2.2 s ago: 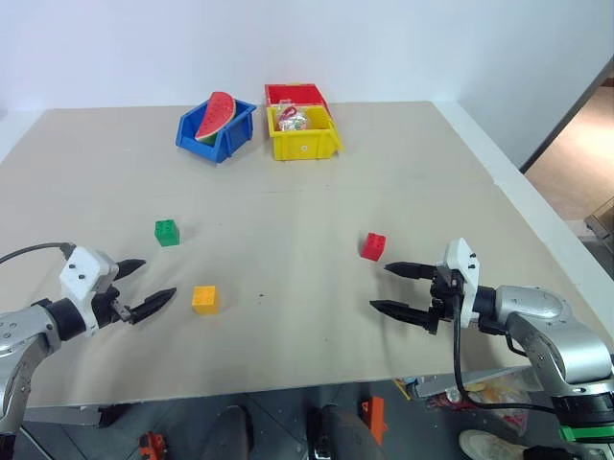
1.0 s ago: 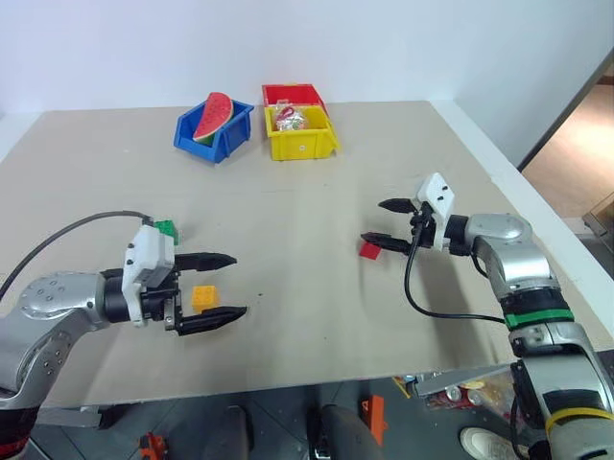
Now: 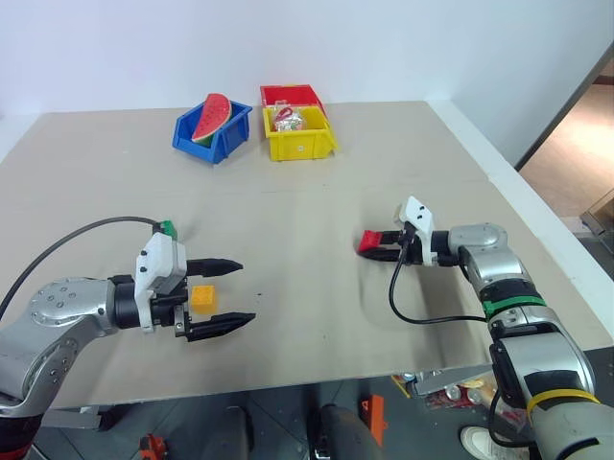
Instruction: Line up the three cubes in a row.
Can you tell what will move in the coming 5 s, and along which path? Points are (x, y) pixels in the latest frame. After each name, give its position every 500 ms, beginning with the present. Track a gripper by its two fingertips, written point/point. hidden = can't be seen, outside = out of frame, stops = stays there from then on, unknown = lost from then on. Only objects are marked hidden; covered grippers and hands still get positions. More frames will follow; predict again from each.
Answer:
red cube: (369, 243) (330, 255) (304, 267) stops
green cube: (165, 233) (165, 233) (165, 233) (165, 233) (165, 233) (165, 233) (160, 233) (184, 234) (222, 244) (254, 262) (256, 270)
left gripper: (256, 315)/(244, 266) (250, 325)/(236, 278) (245, 333)/(228, 287) (221, 290)/(194, 255) (163, 222)/(114, 213) (167, 220)/(123, 218) (170, 227)/(142, 227) (194, 235)/(175, 225) (231, 249)/(220, 230) (261, 269)/(256, 246) (259, 271)/(254, 246)
right gripper: (357, 252)/(366, 237) (321, 268)/(327, 247) (297, 281)/(301, 257) (294, 264)/(294, 230) (291, 246)/(292, 205) (286, 240)/(289, 197) (285, 240)/(289, 196) (287, 238)/(290, 194) (295, 243)/(296, 200) (305, 253)/(303, 211) (305, 254)/(305, 212)

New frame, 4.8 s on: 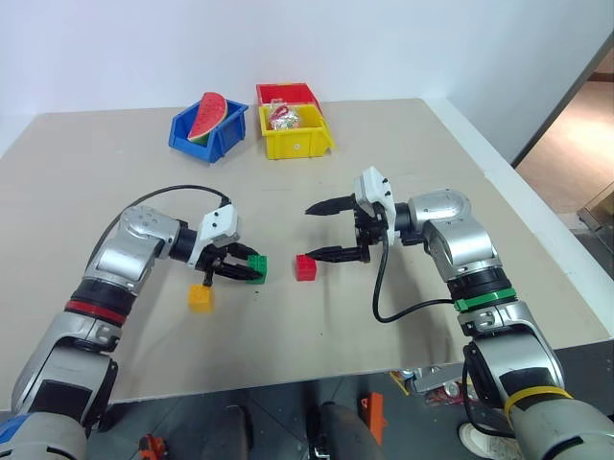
yellow cube: (202, 298) (202, 298) (202, 298) (202, 298) (202, 298) (201, 297) (193, 292) (185, 282) (209, 279) stops
left gripper: (263, 276)/(259, 255) (253, 264)/(247, 234) (243, 253)/(235, 213) (223, 249)/(179, 231) (209, 275)/(160, 272) (220, 287)/(177, 284) (208, 288)/(182, 284) (200, 288)/(186, 269) (222, 288)/(213, 267) stops
right gripper: (305, 254)/(304, 212) (306, 254)/(306, 212) (307, 254)/(308, 212) (310, 257)/(309, 216) (307, 264)/(304, 221) (305, 268)/(300, 223) (306, 268)/(300, 223) (304, 266)/(299, 222) (310, 264)/(306, 219) stops

